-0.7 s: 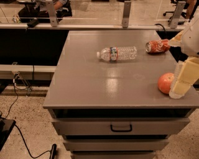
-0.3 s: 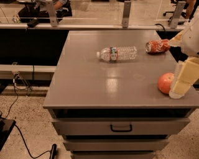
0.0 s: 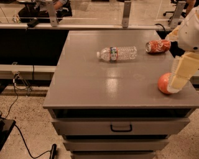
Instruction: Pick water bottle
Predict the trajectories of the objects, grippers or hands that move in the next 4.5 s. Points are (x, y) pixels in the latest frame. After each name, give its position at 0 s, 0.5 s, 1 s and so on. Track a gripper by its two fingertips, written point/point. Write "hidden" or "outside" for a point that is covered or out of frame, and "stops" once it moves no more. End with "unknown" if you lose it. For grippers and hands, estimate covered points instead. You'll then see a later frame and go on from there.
clear plastic water bottle: (118, 54) (118, 54) (118, 54) (118, 54) (118, 54) (118, 54) (118, 54) (117, 56) (115, 57) (114, 54)
robot gripper with yellow fingers: (172, 91)/(166, 38) (158, 70)/(150, 25) (148, 60)/(139, 19) (141, 55)/(132, 17) (133, 50)/(126, 15) (128, 59)/(121, 27) (124, 65)/(119, 37) (121, 67)/(117, 48) (118, 65)/(116, 53) (118, 61)/(115, 51)

